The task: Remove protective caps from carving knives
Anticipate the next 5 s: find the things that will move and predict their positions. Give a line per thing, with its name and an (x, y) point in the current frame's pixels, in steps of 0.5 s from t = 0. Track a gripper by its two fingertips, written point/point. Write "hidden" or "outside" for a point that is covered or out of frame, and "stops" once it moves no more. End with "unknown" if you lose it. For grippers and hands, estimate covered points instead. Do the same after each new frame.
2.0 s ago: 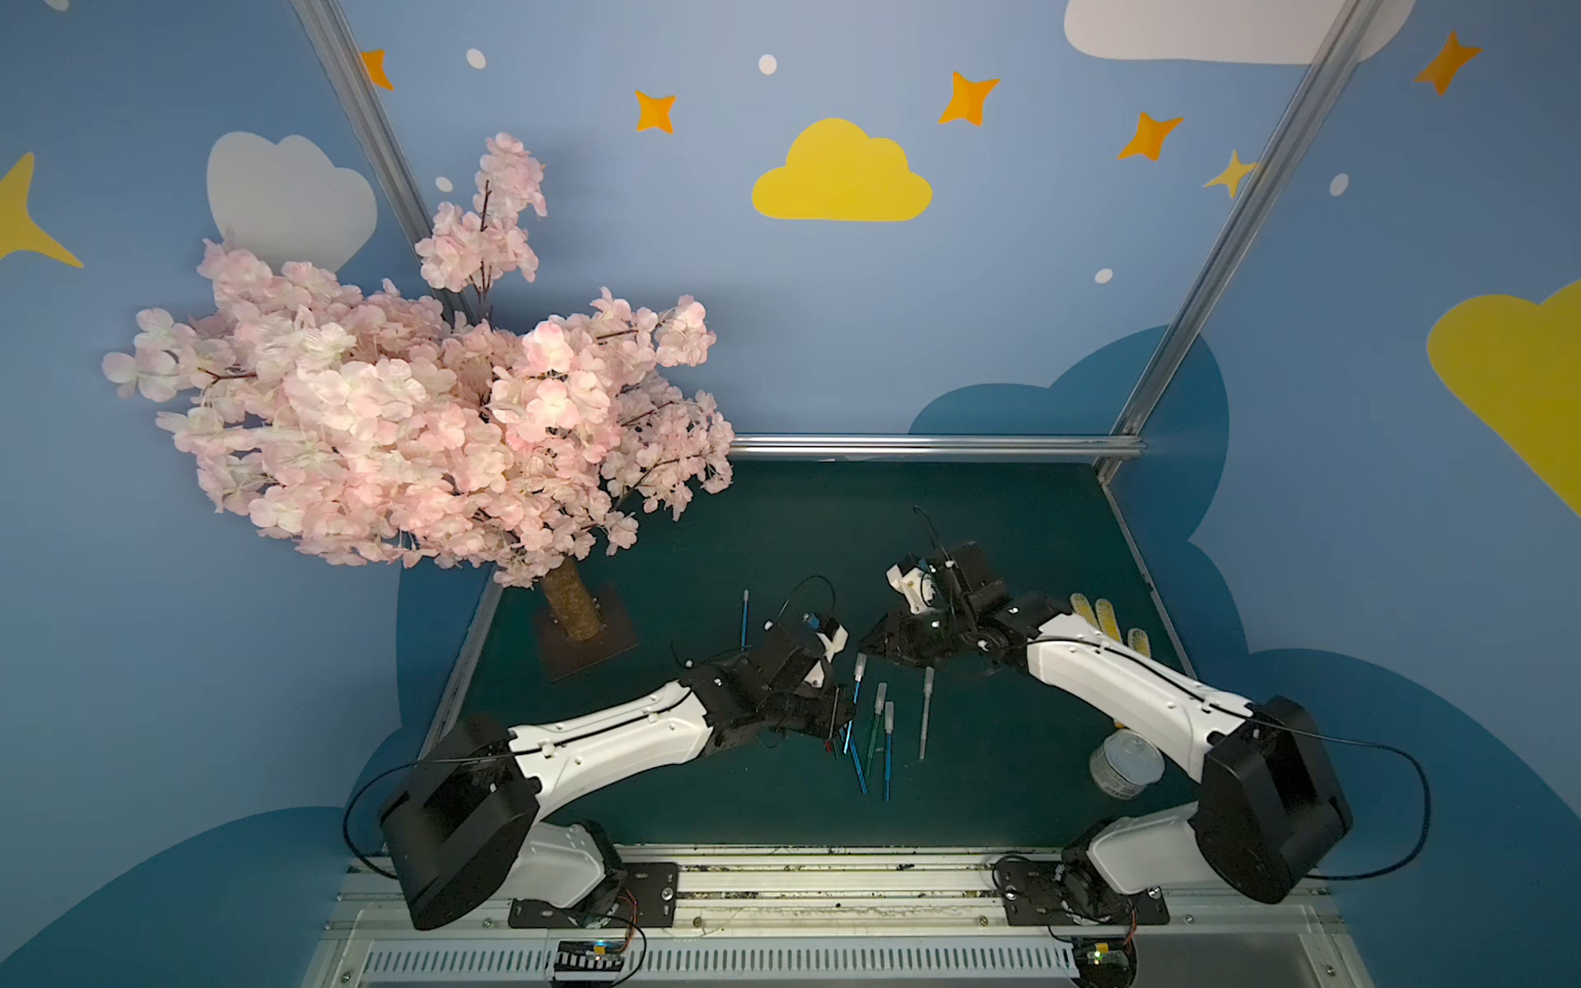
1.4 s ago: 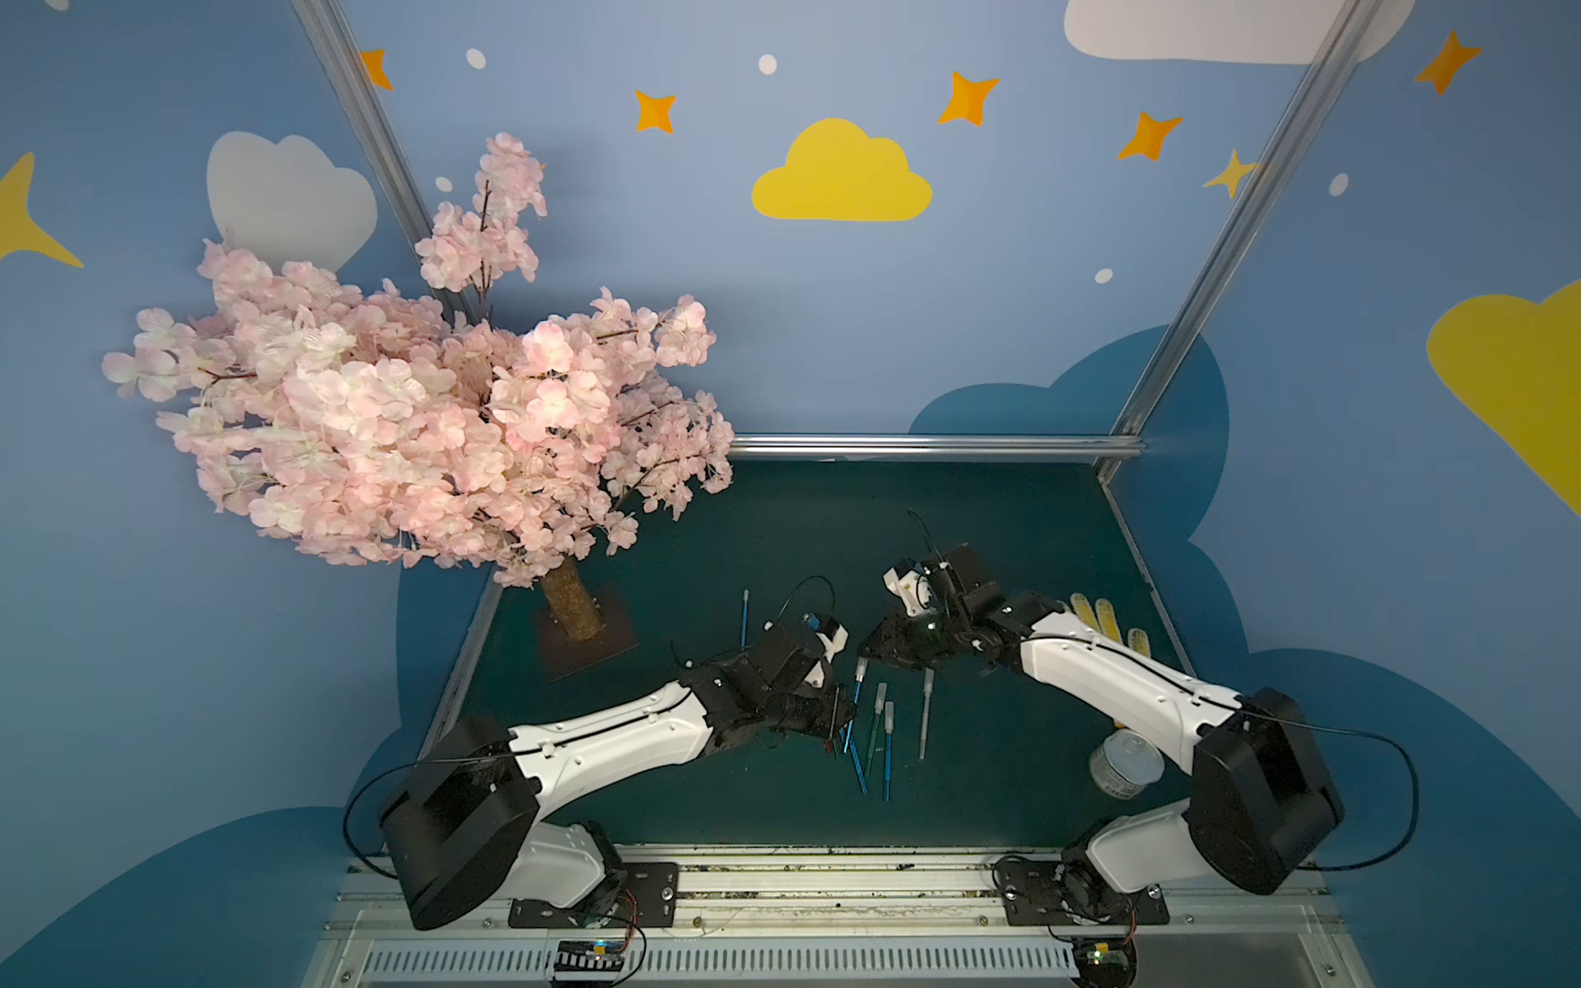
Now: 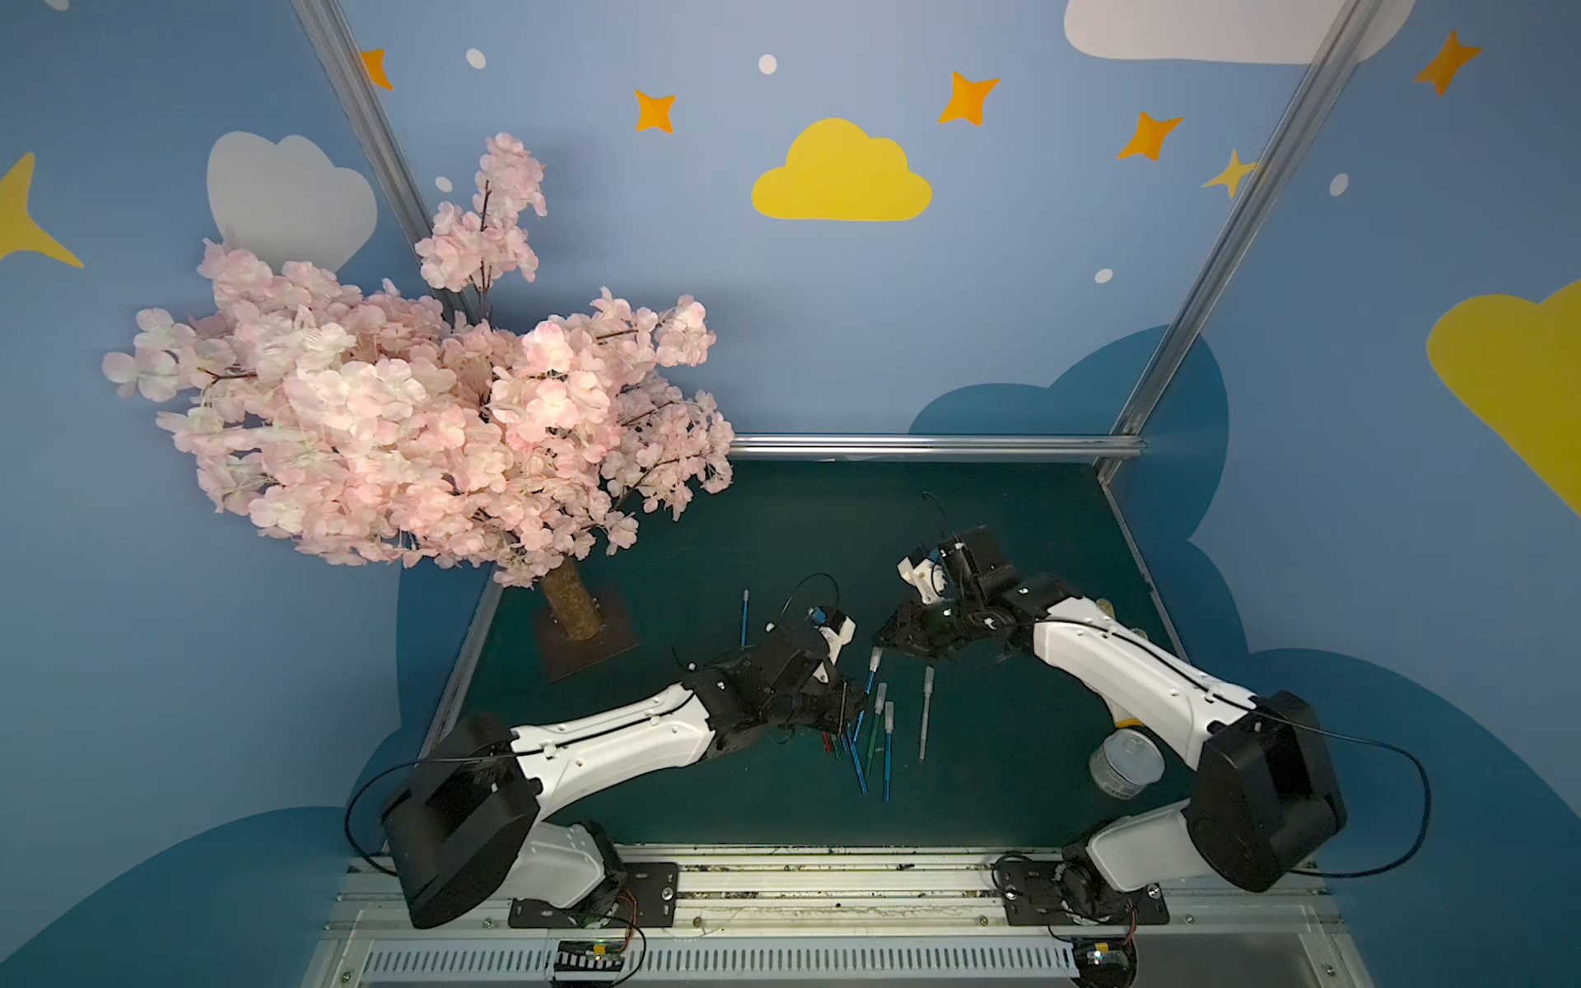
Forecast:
blue carving knife: (865, 701) (868, 703) (871, 716) (863, 731) (845, 719) (842, 714) (840, 708) (836, 703) (832, 699) stops
translucent protective cap: (874, 659) (881, 657) (889, 639) (904, 617) (929, 617) (929, 615) (923, 617) stops
left gripper: (865, 699)/(862, 709) (871, 701)/(868, 711) (873, 713)/(871, 723) (866, 729)/(864, 739) (850, 716)/(847, 726) (845, 711)/(842, 721) (843, 705)/(840, 715) (839, 700)/(836, 710) (834, 696)/(832, 706) stops
right gripper: (874, 640)/(877, 647) (881, 637)/(883, 645) (889, 622)/(892, 629) (904, 600)/(907, 607) (929, 598)/(931, 605) (929, 598)/(934, 603) (923, 602)/(930, 605) stops

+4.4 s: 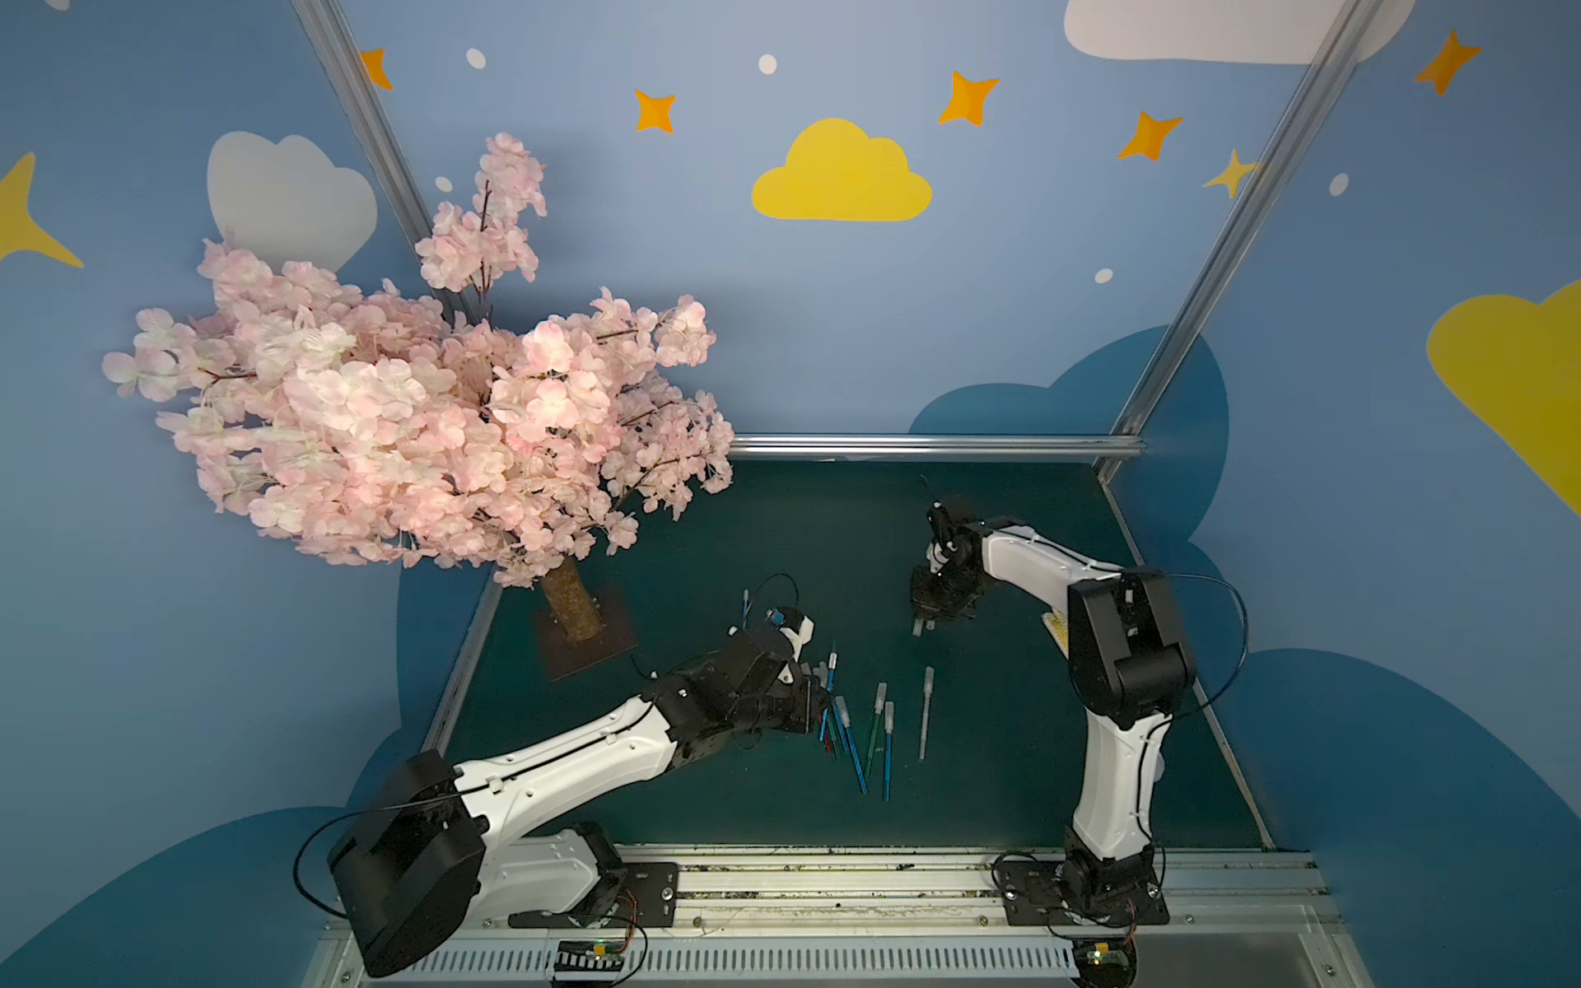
blue carving knife: (827, 697) (820, 699) (820, 697) (820, 697) (850, 687) (898, 675) (914, 670) (901, 675) (855, 656) (804, 643) (779, 631)
left gripper: (830, 694)/(827, 704) (825, 697)/(823, 706) (823, 694)/(820, 704) (823, 694)/(820, 704) (853, 685)/(850, 695) (901, 673)/(898, 683) (916, 668)/(914, 678) (903, 669)/(901, 679) (858, 650)/(854, 658) (809, 638)/(801, 643) (784, 629)/(776, 631)

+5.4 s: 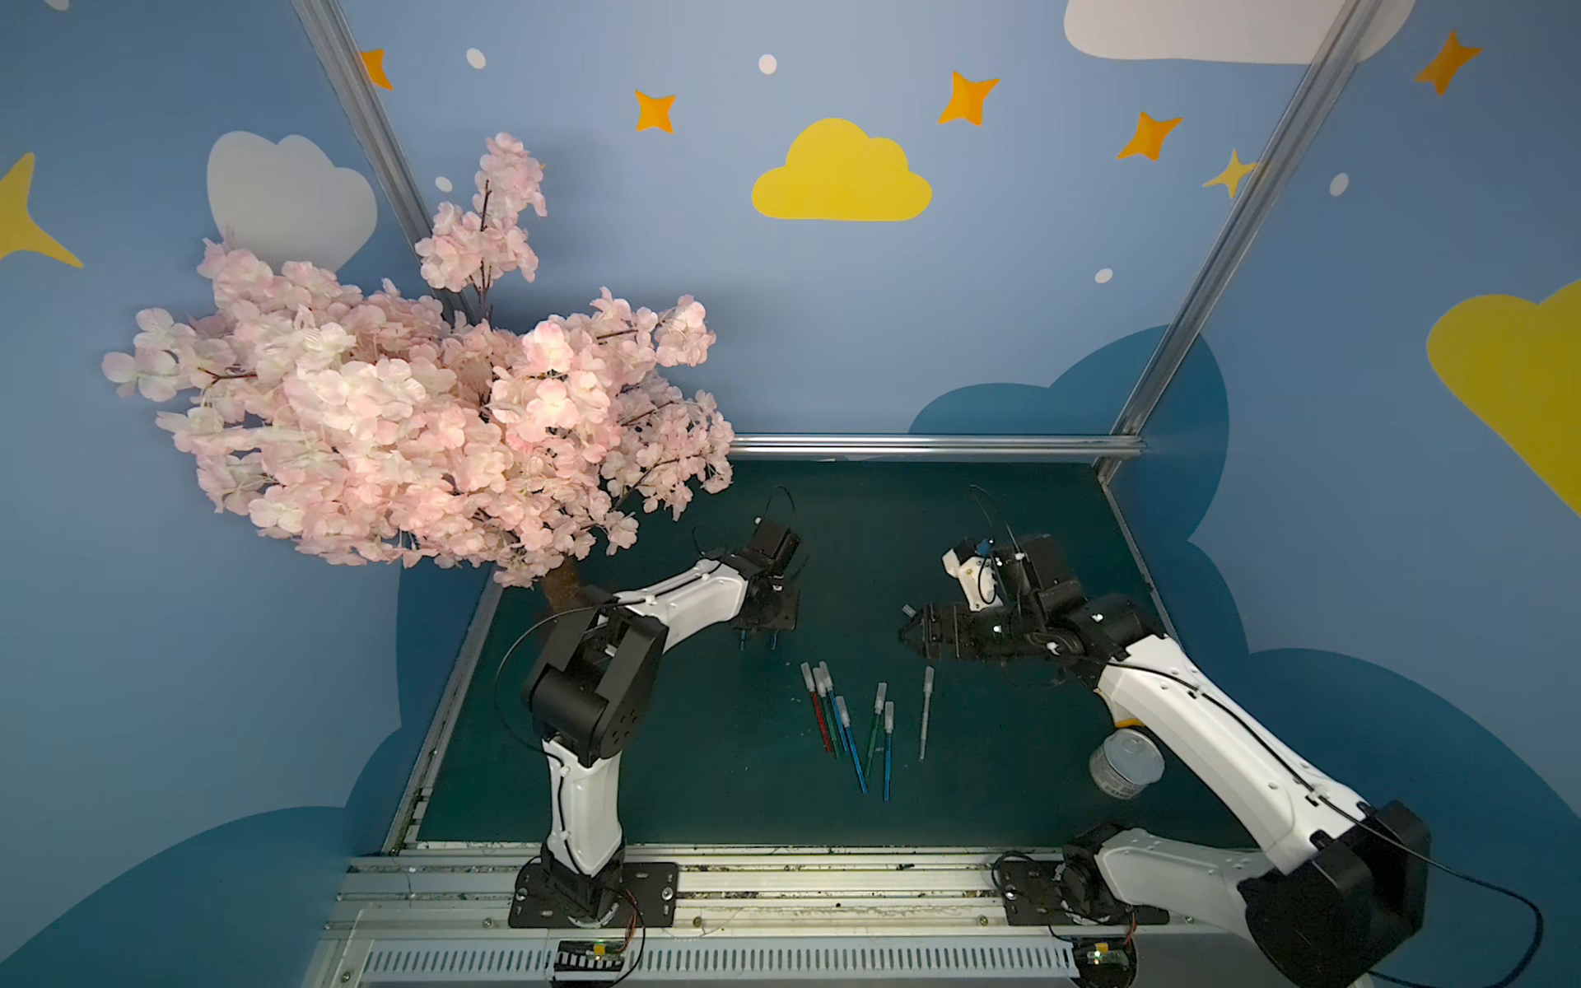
left gripper: (776, 625)/(766, 625) (770, 625)/(757, 625) (778, 630)/(753, 630) (791, 642)/(766, 642) (807, 698)/(782, 700) (822, 723)/(797, 728) stops
right gripper: (902, 625)/(907, 642) (905, 625)/(907, 642) (908, 626)/(910, 643) (913, 631)/(915, 649) (924, 650)/(926, 667) (920, 666)/(923, 684) stops

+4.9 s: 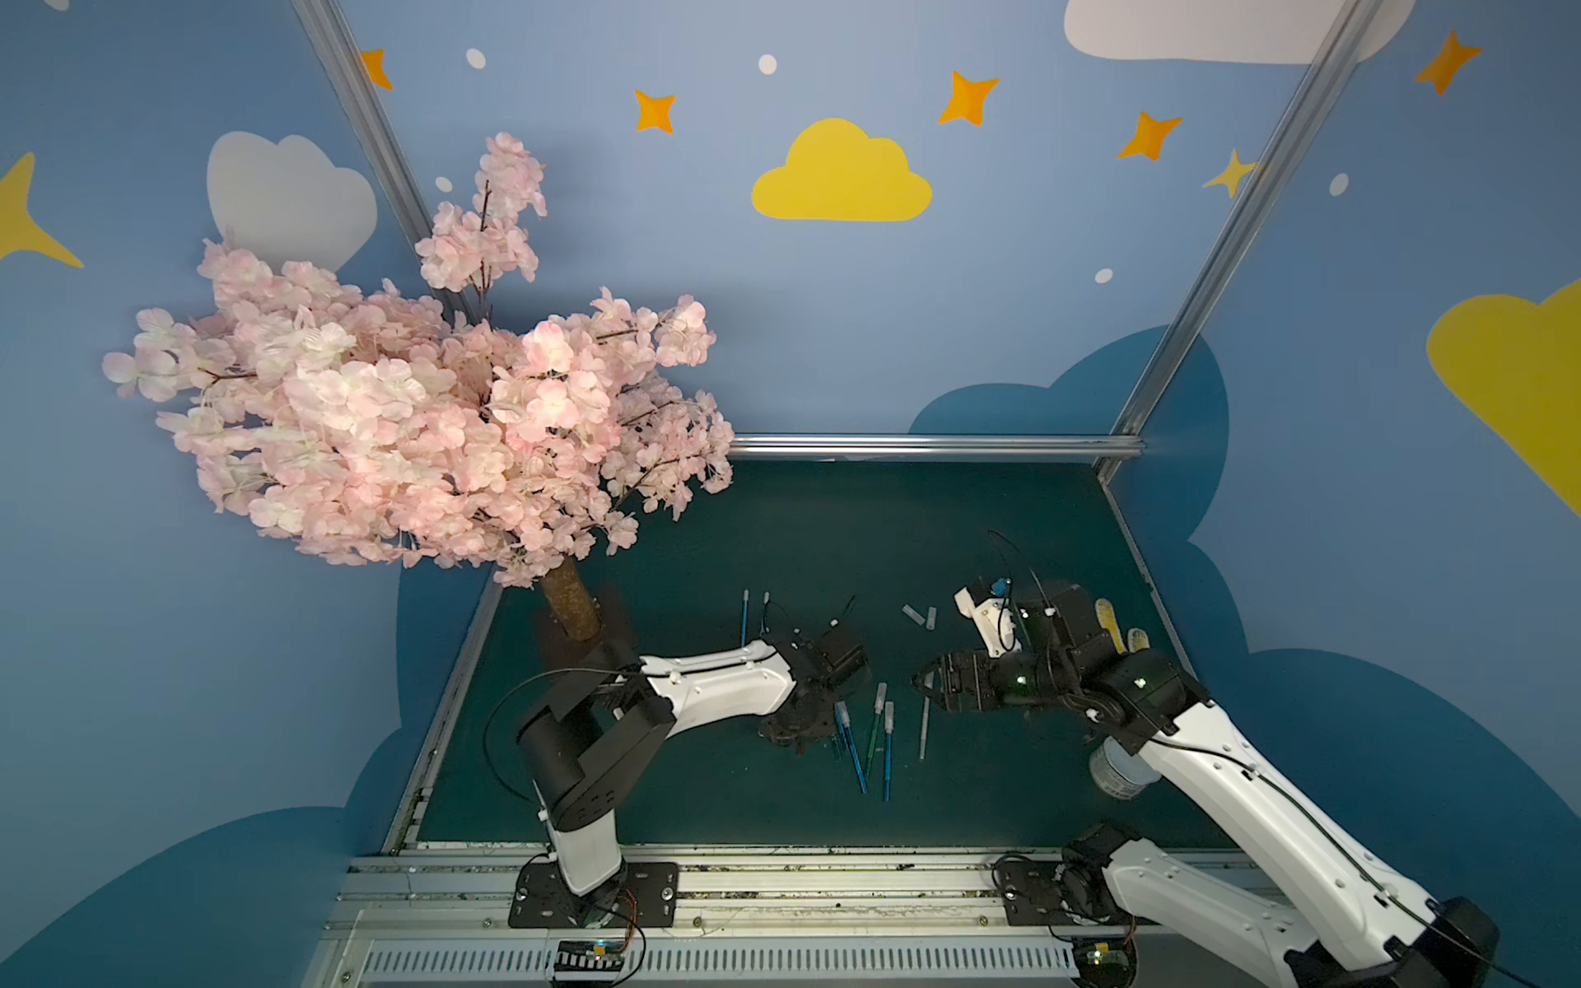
red carving knife: hidden hidden hidden (850, 692) (868, 692) (878, 693) (880, 694) (880, 694) (882, 699) (879, 701) (863, 697)
translucent protective cap: hidden hidden hidden (857, 652) (875, 650) (887, 651) (889, 652) (890, 651) (899, 631) (930, 610) (945, 614)
left gripper: (818, 721)/(808, 724) (818, 721)/(808, 724) (822, 717)/(812, 722) (846, 708)/(841, 717) (866, 705)/(863, 715) (877, 706)/(874, 715) (880, 706)/(877, 716) (880, 707)/(877, 716) (882, 709)/(879, 719) (879, 711)/(876, 721) (863, 708)/(861, 718)
right gripper: (914, 674)/(917, 689) (910, 674)/(912, 689) (905, 668)/(907, 685) (900, 646)/(902, 663) (890, 628)/(893, 643) (887, 624)/(891, 639) (888, 628)/(892, 640) (890, 631)/(892, 638) (899, 611)/(901, 618) (927, 588)/(930, 598) (942, 592)/(946, 601)

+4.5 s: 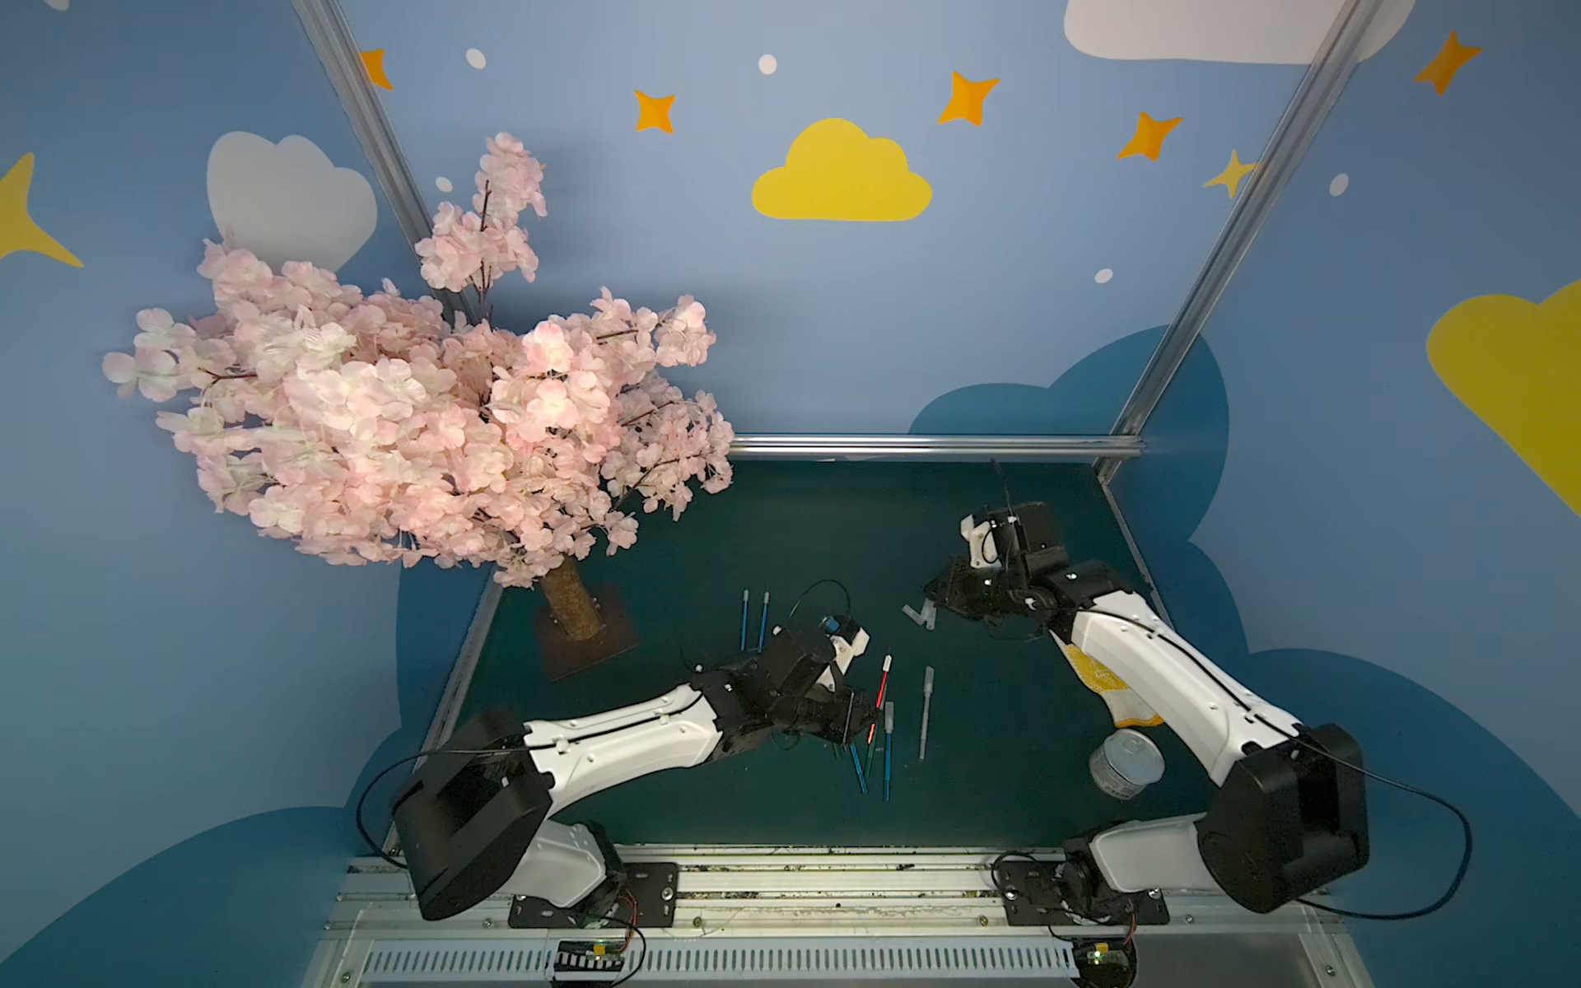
red carving knife: (880, 701) (864, 697) (851, 694) (847, 691) (845, 690) (843, 689) (831, 682) (815, 663) (805, 650) hidden hidden
left gripper: (880, 711)/(877, 721) (864, 709)/(862, 718) (851, 706)/(849, 716) (847, 704)/(845, 713) (845, 702)/(843, 712) (843, 701)/(841, 711) (831, 694)/(829, 704) (817, 675)/(811, 684) (805, 655)/(797, 660) (797, 642)/(787, 644) (789, 637)/(779, 637)
right gripper: (926, 588)/(929, 598) (941, 592)/(945, 600) (953, 597)/(958, 604) (950, 604)/(958, 609) (947, 611)/(954, 614) (942, 609)/(957, 613) (950, 604)/(964, 613) (949, 596)/(958, 608) (940, 598)/(944, 614) (940, 617)/(942, 634) (948, 629)/(950, 646)

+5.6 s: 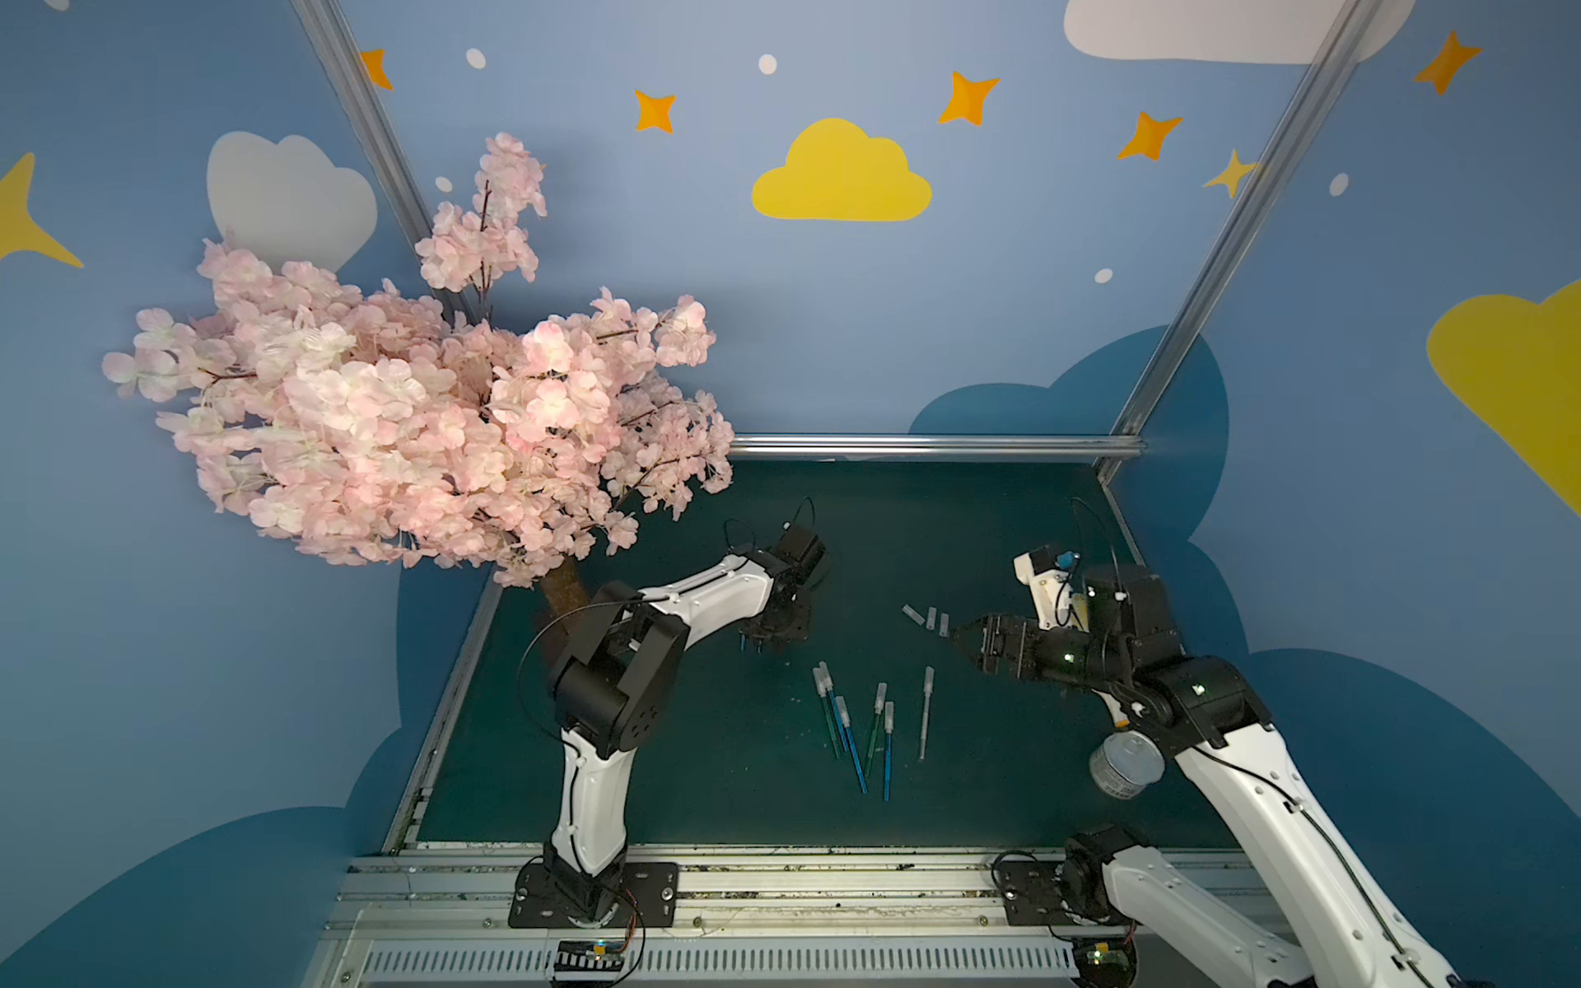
left gripper: (786, 635)/(776, 635) (792, 635)/(769, 635) (803, 659)/(778, 659) (819, 704)/(794, 706) (832, 722)/(808, 726) (840, 727)/(815, 732) (841, 729)/(821, 734) (836, 729)/(824, 733) (829, 731)/(819, 731) (834, 726)/(825, 728) (842, 719)/(835, 724)

